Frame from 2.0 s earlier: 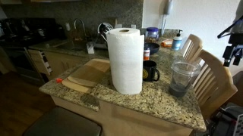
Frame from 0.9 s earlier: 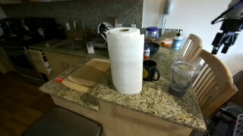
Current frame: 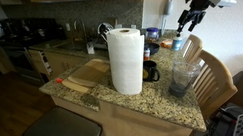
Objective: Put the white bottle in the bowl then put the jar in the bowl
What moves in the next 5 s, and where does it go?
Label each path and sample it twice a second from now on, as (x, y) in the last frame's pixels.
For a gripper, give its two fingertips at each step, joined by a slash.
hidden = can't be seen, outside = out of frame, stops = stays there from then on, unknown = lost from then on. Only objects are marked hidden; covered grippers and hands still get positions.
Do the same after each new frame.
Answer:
gripper: (189, 30)/(179, 31) (182, 39)/(172, 41) (174, 52)/(165, 56) (158, 53)/(148, 55) (148, 54)/(137, 55) (153, 45)/(141, 46) (159, 48)/(147, 49) (160, 49)/(148, 50) (157, 47)/(145, 48) (158, 48)/(146, 48) (157, 49)/(146, 50)

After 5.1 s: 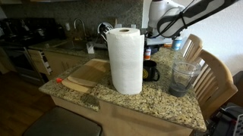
white bottle with orange label: (147, 53) (148, 53) (148, 53) (148, 53) (150, 53) (151, 50) (153, 46) (152, 44) (146, 45) (148, 46) (148, 46)
gripper: (157, 50)/(145, 51) (156, 51)/(145, 52) (156, 48)/(144, 49) (155, 49)/(145, 49) (153, 49)/(147, 49) (155, 45)/(148, 45) (156, 41)/(150, 41) (157, 38)/(151, 38) (150, 19)/(142, 17) (147, 20)/(136, 19) (149, 19)/(135, 18)

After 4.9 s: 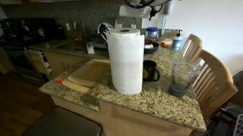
paper towel roll: (126, 61) (126, 61) (126, 61) (126, 61) (126, 61) (126, 61) (125, 61) (121, 62) (123, 63) stops
gripper: (149, 19)/(135, 18) (144, 26)/(129, 25) (155, 37)/(140, 33) (170, 35)/(155, 30) (172, 38)/(155, 37) (173, 39)/(156, 39) (163, 53)/(145, 54) (164, 58)/(143, 58) (180, 57)/(158, 59) (187, 57)/(164, 59) (208, 56)/(180, 56)

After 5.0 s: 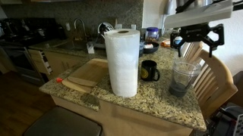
clear plastic jar with dark base: (183, 78) (183, 78) (181, 77) (182, 77) (182, 77) (182, 77) (182, 77) (181, 75) (177, 67) (178, 57) (196, 40)
gripper: (208, 56)/(180, 56) (225, 58)/(194, 57) (202, 69)/(178, 67) (204, 69)/(179, 68) (206, 69)/(181, 68) (206, 70)/(181, 69) (205, 70)/(182, 69) (197, 71)/(186, 71) (184, 66)/(182, 66) (185, 52)/(183, 51) (200, 34)/(199, 34)

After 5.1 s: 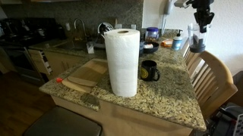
clear plastic jar with dark base: (198, 38) (178, 35) (157, 33) (160, 26) (163, 31) (167, 36) (164, 37) (158, 37) (152, 37) (148, 41) (148, 42)
gripper: (202, 33)/(201, 32) (182, 31)/(181, 31) (161, 29)/(160, 28) (169, 21)/(168, 21) (183, 15)/(182, 15) (175, 28)/(174, 29) (169, 29)/(168, 29) (172, 29)/(170, 29) (158, 30)/(157, 30) (152, 37)/(150, 37) (151, 39)/(148, 39)

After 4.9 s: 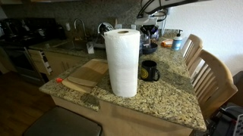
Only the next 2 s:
gripper: (151, 38)/(149, 38) (157, 38)/(148, 37) (170, 28)/(156, 29) (176, 29)/(161, 33) (176, 30)/(161, 35)

